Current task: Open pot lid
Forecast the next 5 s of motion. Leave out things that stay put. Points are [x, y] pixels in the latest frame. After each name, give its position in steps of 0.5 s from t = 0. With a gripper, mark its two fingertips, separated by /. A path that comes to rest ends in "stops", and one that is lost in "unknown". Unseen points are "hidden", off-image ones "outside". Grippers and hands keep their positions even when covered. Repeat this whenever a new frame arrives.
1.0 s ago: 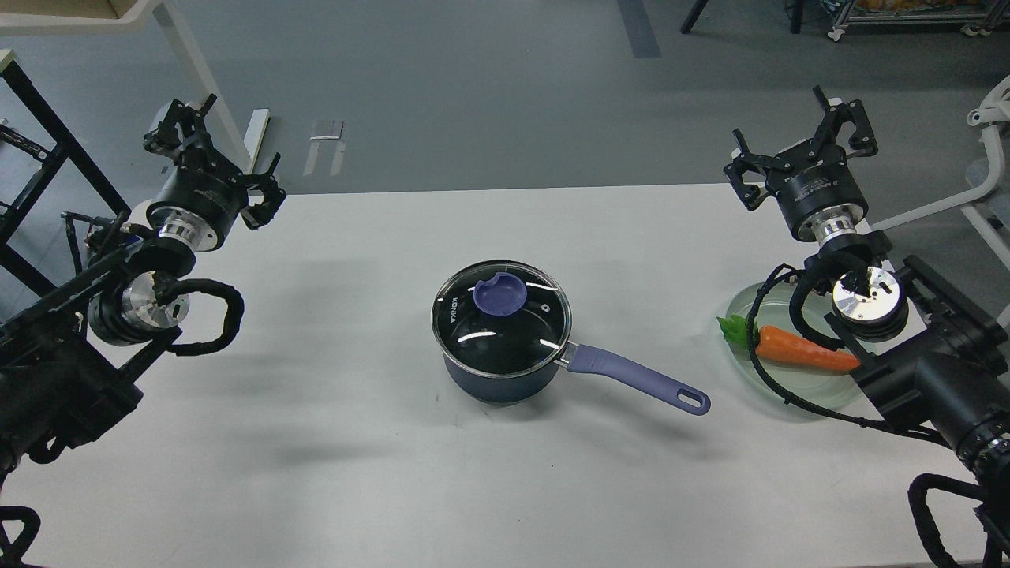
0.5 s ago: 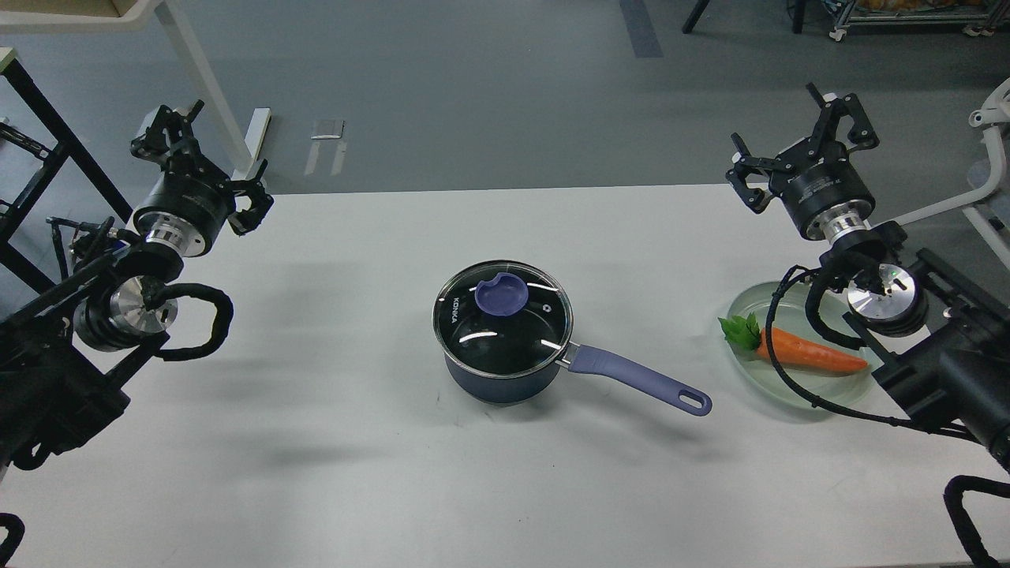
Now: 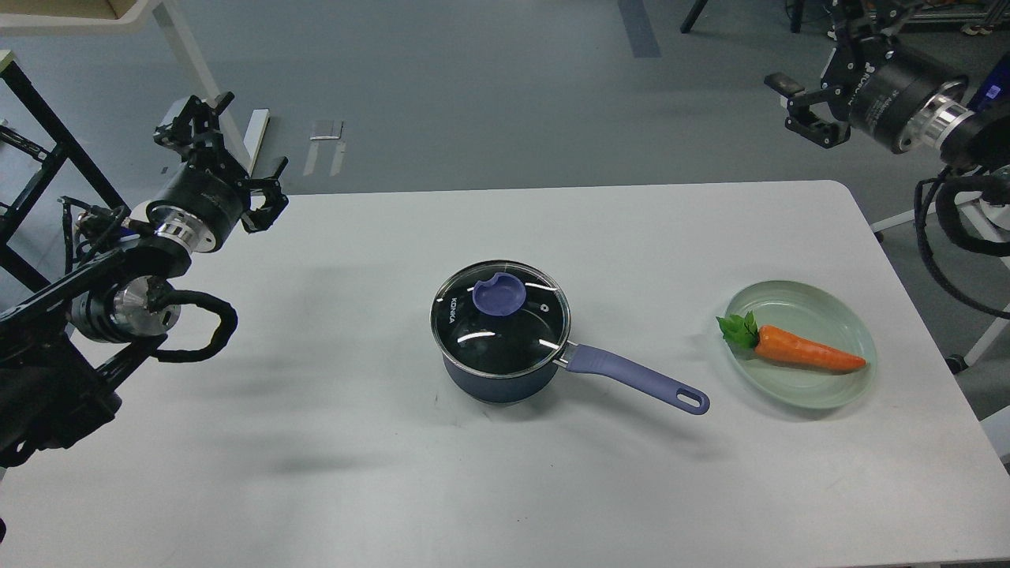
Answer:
glass lid with purple knob: [502, 317] [502, 317] [502, 317] [502, 317] [494, 322] [497, 322] [496, 314] [495, 302] [482, 290] [318, 293] [247, 351]
robot's left gripper: [226, 98]/[277, 156] [274, 82]/[303, 145] [309, 89]/[326, 149] [326, 76]/[339, 137] [477, 189]/[438, 191] [509, 313]/[475, 259] [528, 321]/[497, 270] [523, 322]/[506, 293] [507, 274]/[490, 249] [332, 284]/[313, 263] [266, 346]/[239, 321]
robot's right gripper: outside/[781, 70] [615, 221]/[662, 224] [623, 400]/[647, 363] [628, 402]/[640, 381] stops

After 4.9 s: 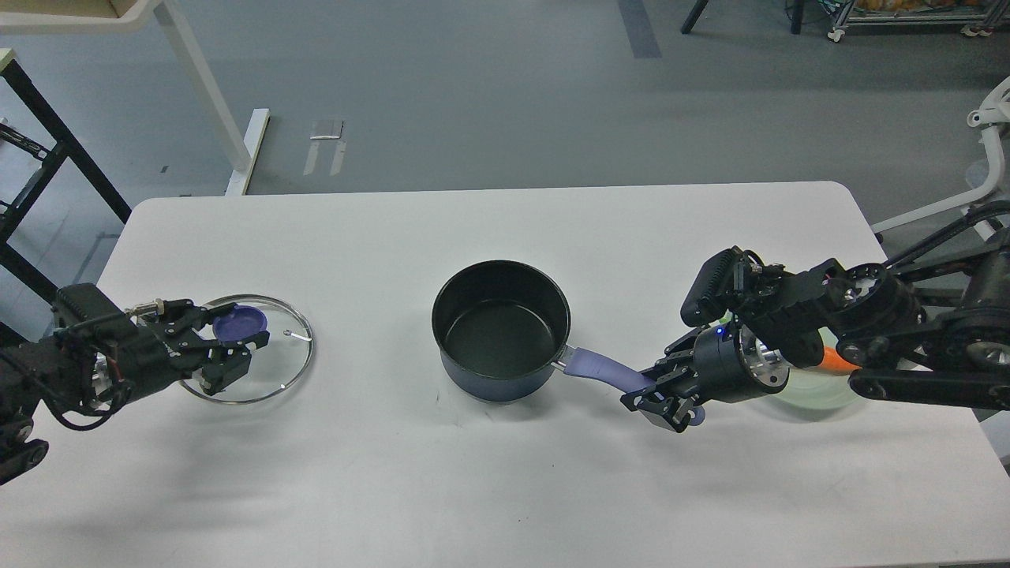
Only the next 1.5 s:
robot's left gripper: [266, 336]/[244, 316] [264, 324]/[218, 292] [207, 99]/[167, 123] [237, 14]/[252, 78]
robot's right gripper: [628, 400]/[635, 388] [619, 412]/[648, 370] [607, 197]/[655, 184] outside/[808, 30]

